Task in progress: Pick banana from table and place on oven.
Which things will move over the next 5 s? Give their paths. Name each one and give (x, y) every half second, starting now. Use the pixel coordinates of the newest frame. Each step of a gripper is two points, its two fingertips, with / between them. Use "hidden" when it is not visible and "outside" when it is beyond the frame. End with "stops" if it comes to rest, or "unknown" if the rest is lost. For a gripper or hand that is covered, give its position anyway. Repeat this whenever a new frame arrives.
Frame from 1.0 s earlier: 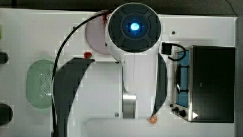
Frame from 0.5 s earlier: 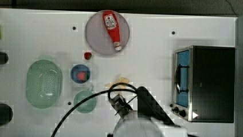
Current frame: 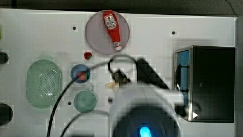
peeled yellow banana: (119, 85) hidden (119, 85) (119, 85) (118, 83) hidden (120, 77) (141, 56) (188, 75) (210, 90) hidden
gripper: (141, 102)/(123, 80) (129, 89)/(117, 74) (129, 88)/(119, 75) (126, 90)/(118, 77) (119, 89)/(113, 81) (118, 82)/(115, 77) (123, 79)/(119, 74) (144, 59)/(140, 51) (194, 79)/(191, 71) (223, 92)/(219, 86) (221, 92)/(209, 81)

